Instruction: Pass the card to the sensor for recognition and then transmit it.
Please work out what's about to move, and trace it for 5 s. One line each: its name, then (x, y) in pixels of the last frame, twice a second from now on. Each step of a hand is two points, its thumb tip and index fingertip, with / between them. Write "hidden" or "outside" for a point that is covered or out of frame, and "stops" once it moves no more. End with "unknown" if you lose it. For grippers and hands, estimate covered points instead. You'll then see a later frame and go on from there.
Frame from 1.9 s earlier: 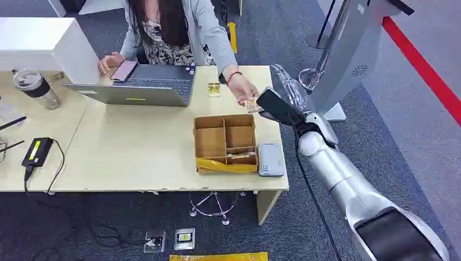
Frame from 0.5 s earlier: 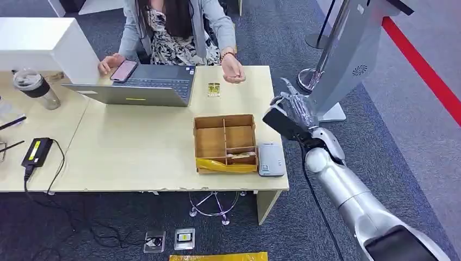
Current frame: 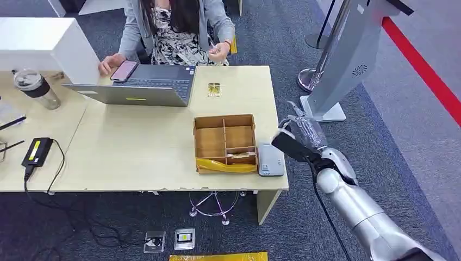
pale gold card: hidden hidden hidden hidden hidden hidden (222, 75) (214, 87) (215, 94) (223, 84) (226, 80)
robot hand: (278, 129)/(282, 121) (269, 149)/(273, 141) (269, 159)/(274, 151) (271, 147)/(275, 140) (273, 136)/(277, 129) (262, 114)/(264, 109) (234, 75)/(228, 75) (219, 81)/(214, 81) (220, 87)/(215, 87) (220, 103)/(218, 71) (229, 108)/(233, 72)
human hand on the right: (215, 49)/(210, 55) (202, 66)/(205, 70) (201, 66)/(205, 70) (201, 66)/(204, 70) (201, 66)/(204, 70) (199, 62)/(202, 67) (195, 52)/(198, 59) (192, 53)/(201, 71) (210, 79)/(215, 94) (218, 74)/(221, 86) (224, 73)/(233, 79)

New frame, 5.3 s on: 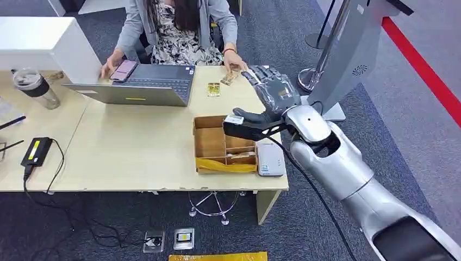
robot hand: (234, 110)/(242, 73) (262, 127)/(274, 84) (261, 145)/(278, 104) (259, 163)/(282, 124) (242, 173)/(249, 128) (230, 177)/(228, 130) (224, 173)/(223, 128) (226, 167)/(224, 123) (232, 163)/(231, 121) (238, 161)/(240, 121) (242, 162)/(243, 122)
human hand on the right: (228, 72)/(240, 74) outside outside outside outside outside outside outside outside (203, 80)/(210, 87) (204, 81)/(214, 87)

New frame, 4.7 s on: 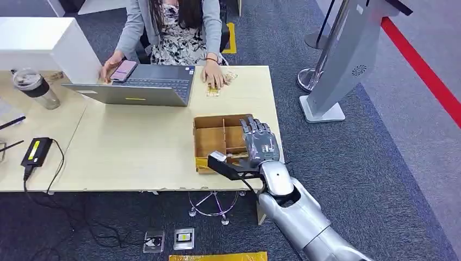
pale gold card: (238, 155) (238, 155) (238, 155) (238, 155) (238, 155) (238, 155) (238, 155) (237, 152) (234, 151) (229, 136) (211, 110)
robot hand: (241, 160)/(242, 120) (242, 163)/(244, 123) (243, 165)/(245, 127) (243, 165)/(244, 134) (241, 166)/(242, 132) (240, 164)/(240, 137) (239, 164)/(239, 134) (237, 158)/(237, 143) (236, 155)/(235, 147) (233, 138)/(229, 131) (215, 108)/(211, 101)
human hand on the right: (204, 81)/(212, 87) (205, 81)/(215, 86) (205, 82)/(218, 89) (205, 84)/(218, 92) (206, 82)/(218, 89) (207, 81)/(218, 88) (207, 81)/(218, 88) (207, 81)/(218, 88) (207, 81)/(218, 88) (207, 81)/(218, 88) (197, 75)/(206, 80)

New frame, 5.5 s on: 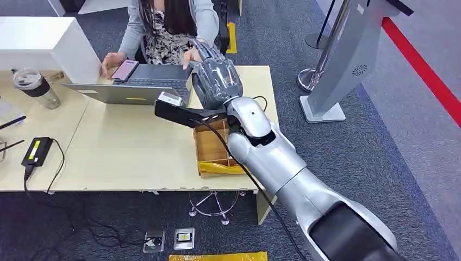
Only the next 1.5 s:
pale gold card: (189, 81) (192, 81) (202, 75) (229, 86)
robot hand: (194, 76)/(191, 68) (194, 83)/(192, 71) (205, 94)/(212, 57) (281, 72)/(290, 37)
human hand on the right: (184, 68)/(192, 69) (189, 76)/(195, 79) (200, 69)/(207, 72) (224, 76)/(233, 79)

